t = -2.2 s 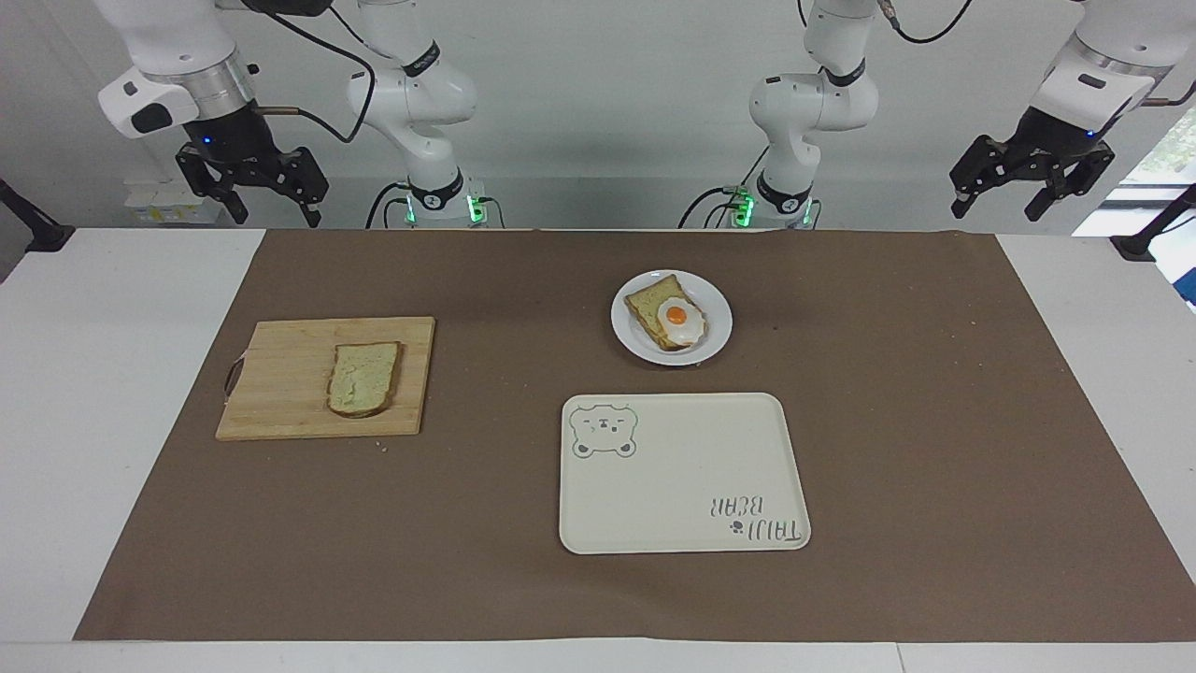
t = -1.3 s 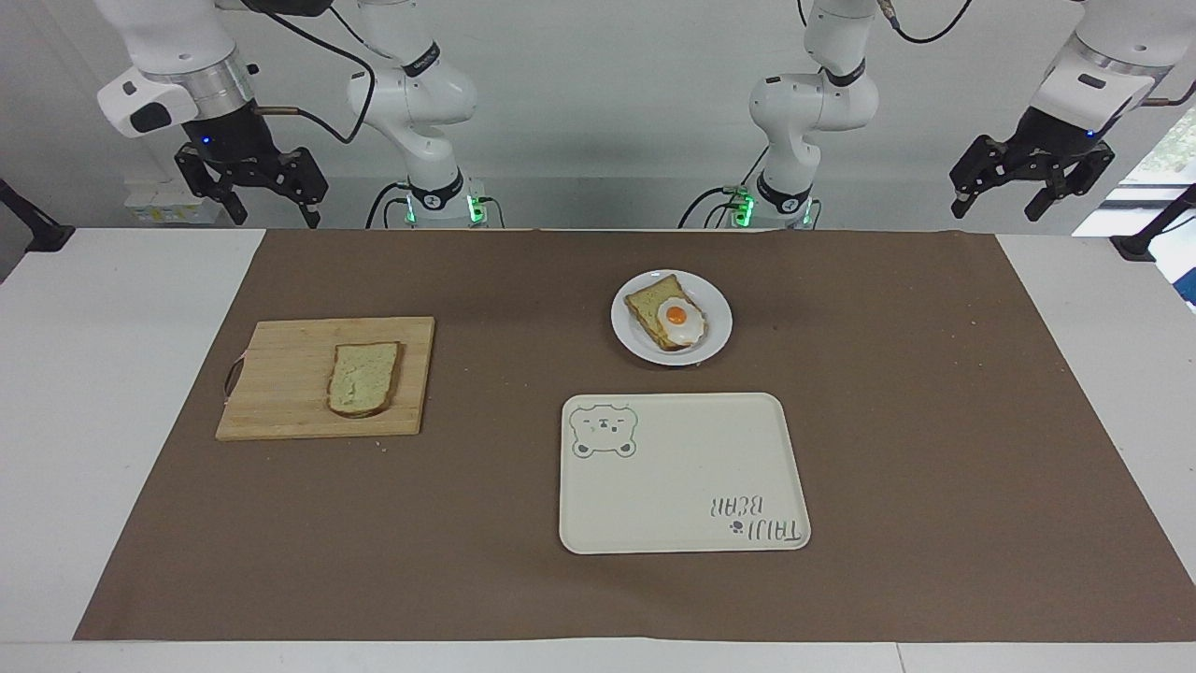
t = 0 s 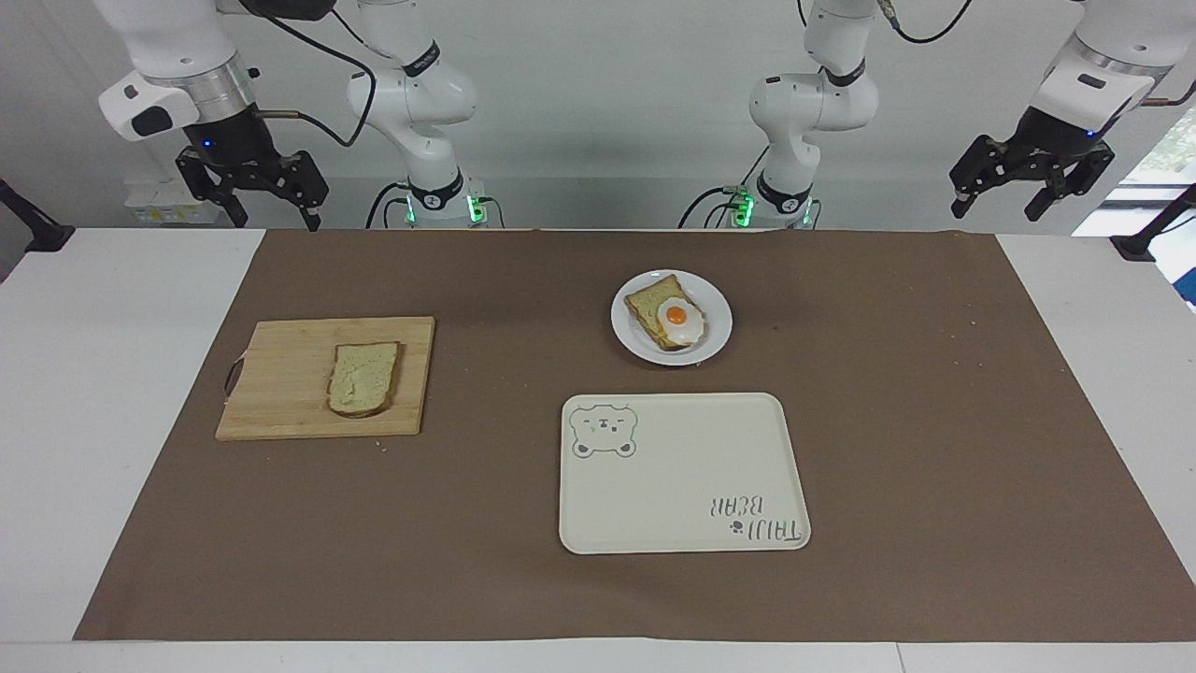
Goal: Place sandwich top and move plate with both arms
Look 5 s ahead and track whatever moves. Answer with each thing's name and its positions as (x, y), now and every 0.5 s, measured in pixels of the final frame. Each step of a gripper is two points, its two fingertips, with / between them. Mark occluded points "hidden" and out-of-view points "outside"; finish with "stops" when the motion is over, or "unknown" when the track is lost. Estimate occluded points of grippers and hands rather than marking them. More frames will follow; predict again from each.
robot's right gripper: (245, 223)/(313, 227) (245, 224)/(313, 227) (248, 232)/(316, 235) (249, 237)/(316, 240) (250, 237)/(317, 241) (257, 258)/(322, 261) (285, 309)/(344, 310) (288, 375)/(342, 374) (299, 381)/(347, 379) (307, 377)/(353, 375) (327, 379)/(347, 378)

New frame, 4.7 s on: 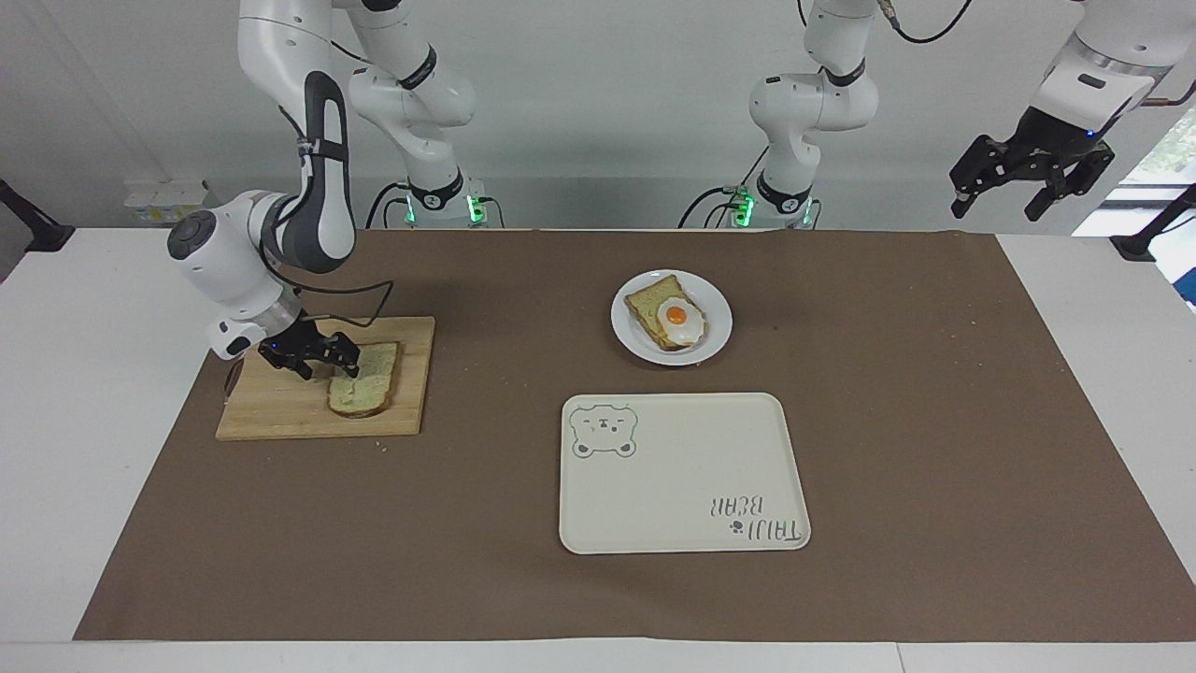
plain bread slice: (364, 378) (364, 378) (360, 377) (362, 369) (407, 341) (491, 328) (584, 309) (655, 303) (676, 308) stops
robot's right gripper: (310, 376)/(354, 374) (334, 380)/(343, 379) (334, 383)/(337, 382) (324, 369)/(327, 368) (374, 341)/(378, 340) (457, 330)/(461, 328) (552, 308)/(555, 307) (634, 295)/(637, 294) (650, 307)/(653, 307) (638, 315)/(660, 313) (572, 320)/(623, 318)

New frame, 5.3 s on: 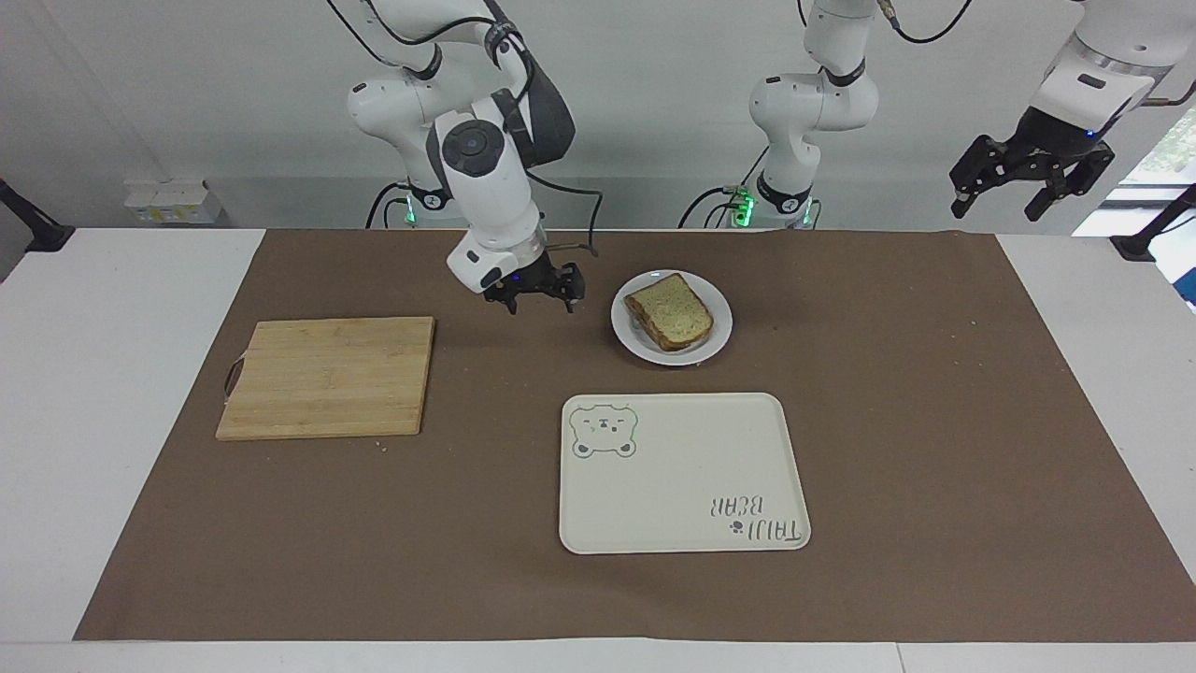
plain bread slice: (671, 310) (671, 310) (671, 310) (671, 310) (671, 310) (671, 310) (671, 310) (664, 310) (660, 314) (675, 350) (686, 406)
round white plate: (671, 318) (671, 318) (671, 318) (671, 318) (671, 318) (671, 318) (671, 318) (665, 318) (663, 323) (678, 358) (690, 414)
bread slice with fried egg: (667, 312) (667, 312) (667, 312) (667, 312) (667, 312) (667, 312) (667, 312) (660, 313) (657, 318) (673, 352) (685, 408)
robot's left gripper: (961, 212)/(1029, 214) (961, 212)/(1029, 214) (956, 211)/(1025, 213) (902, 210)/(962, 219) (804, 260)/(849, 273) (724, 294)/(759, 306) (711, 297)/(733, 308) (699, 297)/(712, 303) (701, 300)/(703, 301) (729, 334)/(730, 335) (747, 388)/(748, 389)
robot's right gripper: (517, 311)/(569, 309) (431, 303)/(486, 306) (337, 290)/(397, 294) (278, 256)/(341, 262) (262, 227)/(328, 233) (273, 221)/(339, 225) stops

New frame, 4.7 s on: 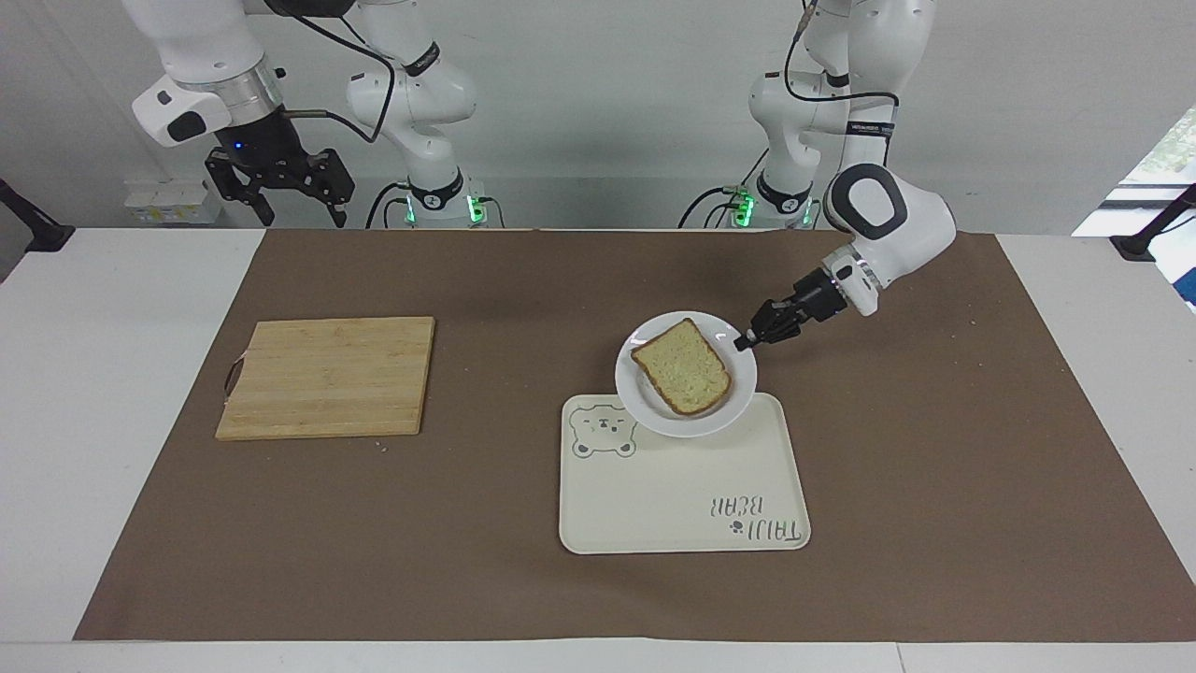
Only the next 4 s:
plain bread slice: (682, 366) (687, 425) (683, 454) stops
round white plate: (686, 374) (693, 433) (686, 461) stops
bread slice with fried egg: (680, 368) (687, 427) (681, 456) stops
robot's left gripper: (738, 351)/(739, 351) (748, 406)/(749, 407) (743, 441)/(744, 442) (743, 434)/(762, 442) (814, 384)/(861, 400) (929, 276)/(997, 289) (952, 233)/(1024, 243) stops

